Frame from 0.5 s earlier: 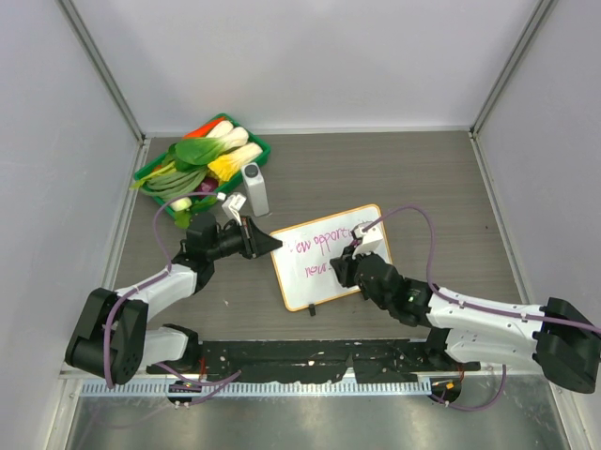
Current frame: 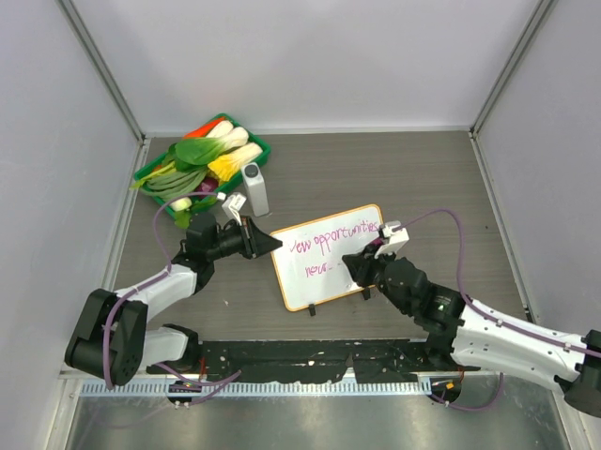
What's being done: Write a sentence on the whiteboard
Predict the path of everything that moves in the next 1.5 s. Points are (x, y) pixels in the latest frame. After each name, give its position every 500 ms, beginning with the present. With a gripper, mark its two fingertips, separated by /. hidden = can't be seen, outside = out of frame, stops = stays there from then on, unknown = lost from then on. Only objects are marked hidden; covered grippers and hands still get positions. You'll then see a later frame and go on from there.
marker with magenta cap: (362, 254) (373, 264) (375, 286) (377, 309)
robot's left gripper: (279, 242)/(281, 243) (267, 239)/(283, 243) (248, 233)/(269, 233) (239, 225)/(263, 219)
robot's right gripper: (345, 257)/(349, 256) (353, 271)/(356, 271) (362, 295)/(366, 296) (365, 315)/(374, 319)

